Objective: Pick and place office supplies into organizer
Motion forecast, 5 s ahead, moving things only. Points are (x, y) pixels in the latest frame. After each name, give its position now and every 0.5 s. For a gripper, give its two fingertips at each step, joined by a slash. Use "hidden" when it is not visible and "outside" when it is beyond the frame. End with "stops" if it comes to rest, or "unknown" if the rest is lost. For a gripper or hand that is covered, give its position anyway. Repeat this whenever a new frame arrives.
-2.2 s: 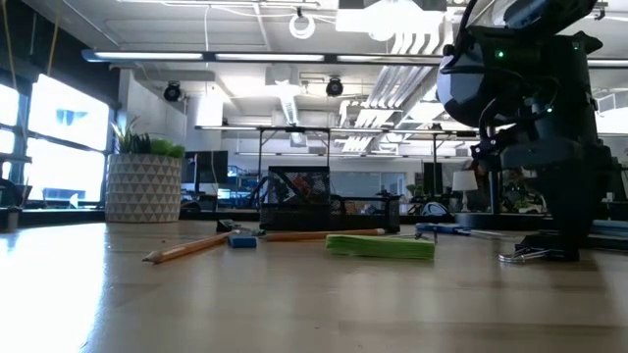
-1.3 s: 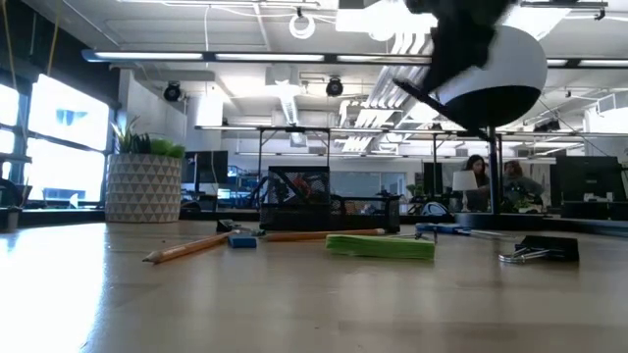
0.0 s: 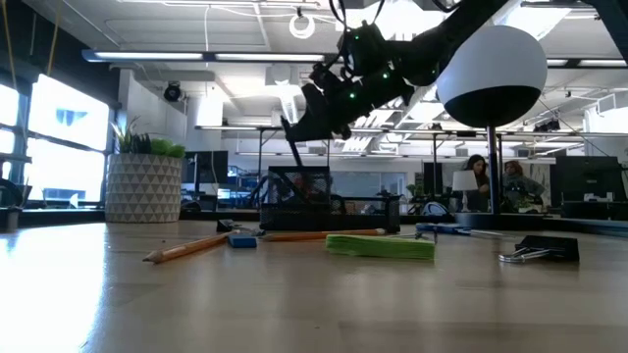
black pen: (295, 152) (293, 195) stops
small black binder clip: (230, 227) (230, 227) (230, 227) (230, 227) (230, 227) (230, 227) (229, 227) (252, 203) (276, 179) (284, 201) (286, 216)
robot's right gripper: (286, 138)/(287, 139) (285, 129)/(290, 132) (261, 96)/(265, 100) (228, 163)/(238, 168) (213, 226)/(226, 224) (219, 232)/(233, 230) (225, 232)/(234, 231) (251, 166)/(258, 164) (274, 175)/(278, 171) (281, 205)/(286, 199) (285, 208)/(290, 201)

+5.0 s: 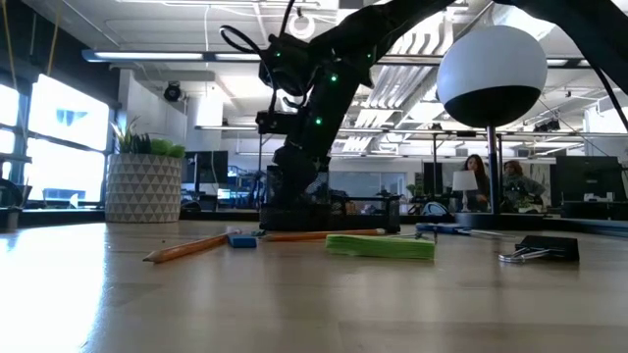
binder clip with silver handles: (416, 235) (416, 235) (416, 235) (416, 235) (416, 235) (416, 235) (416, 235) (429, 236) (450, 237) (450, 237) (403, 205)
robot's right gripper: (285, 208)/(290, 201) (275, 169)/(281, 165) (311, 159)/(312, 160) (292, 139)/(290, 142) (296, 199)/(291, 194) (370, 212)/(361, 206) (426, 209)/(417, 204) (445, 228)/(436, 223) (453, 241)/(441, 233) (445, 241)/(436, 233) (432, 213)/(426, 208)

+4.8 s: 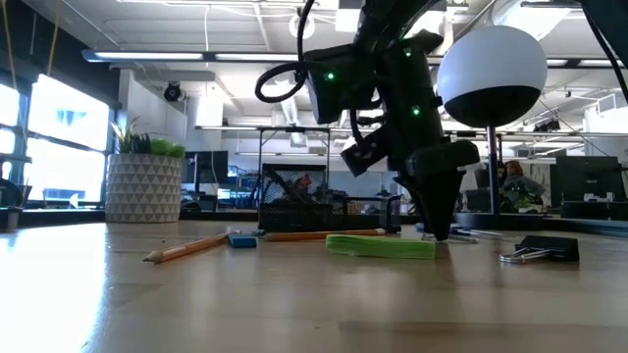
binder clip with silver handles: (448, 236) (336, 159) (294, 146) (292, 170) (290, 194) (287, 218) stops
robot's right gripper: (445, 235)/(438, 230) (335, 159)/(337, 156) (290, 144)/(294, 138) (291, 154)/(295, 148) (296, 158)/(301, 152) (307, 163)/(313, 156) (361, 171)/(362, 163) (443, 136)/(434, 130) (367, 109)/(362, 109) (317, 155)/(316, 155) (367, 178)/(363, 177)

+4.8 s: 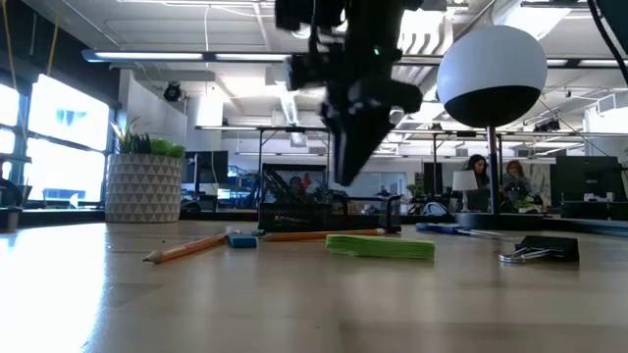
black pen: (292, 196) (292, 196) (292, 196) (292, 196) (292, 196) (292, 196) (292, 196) (292, 196) (292, 196) (291, 196) (280, 195)
blue-handled scissors: (456, 230) (456, 230) (456, 230) (456, 230) (456, 230) (454, 230) (451, 230) (447, 230) (445, 230) stops
black mesh desk organizer: (324, 202) (324, 202) (324, 202) (324, 202) (324, 202) (324, 202) (324, 202) (324, 202) (324, 202) (323, 202) (309, 202)
robot's right gripper: (346, 183)/(341, 181) (403, 178)/(398, 177) (460, 154)/(460, 154) (453, 175)/(464, 174) (462, 206)/(470, 206) (478, 229)/(487, 229) (456, 221)/(468, 224) (448, 217)/(462, 219) (449, 226)/(460, 227) (455, 237)/(463, 236) (456, 234)/(458, 234)

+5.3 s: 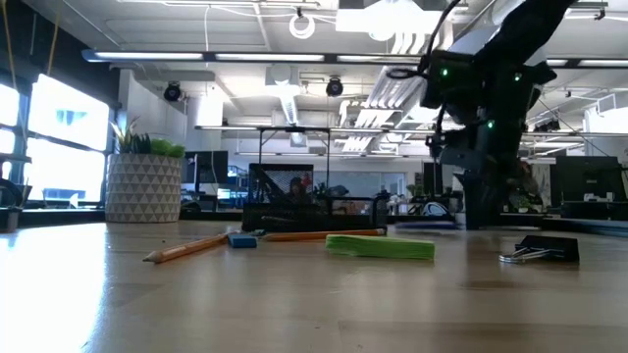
blue-handled scissors: (453, 227) (390, 108) (317, 59) (293, 84) (269, 110) (268, 139) (266, 169) (266, 175) stops
robot's right gripper: (473, 229)/(476, 229) (403, 119)/(404, 120) (322, 84)/(324, 85) (281, 100)/(284, 101) (273, 129)/(276, 129) (278, 155)/(282, 155) (277, 134)/(287, 136) (319, 136)/(324, 137) (390, 114)/(393, 116) (432, 161)/(433, 160) (451, 164)/(452, 164)

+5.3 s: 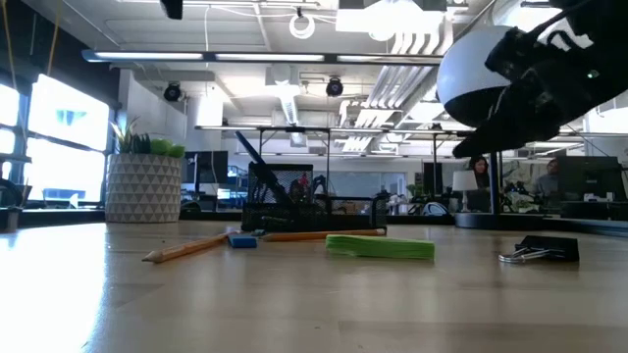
orange pencil: (190, 247) (190, 247) (190, 247) (190, 247) (190, 247) (190, 247) (172, 246) (152, 244) (128, 231) (188, 160) (253, 93)
robot's left gripper: outside (255, 55)/(255, 55) (230, 158)/(232, 157) (223, 194)/(237, 195) (236, 200)/(245, 199) (229, 228)/(238, 229) (220, 233)/(229, 235) (220, 238)/(228, 240) (216, 236)/(219, 237) (258, 165)/(258, 165) (297, 60)/(297, 60)
robot's right gripper: (455, 154)/(453, 156) (461, 151)/(457, 150) (462, 164)/(457, 161) (473, 177)/(468, 174) (477, 180)/(471, 178) (479, 182)/(473, 179) (482, 191)/(476, 188) (480, 187)/(473, 184) stops

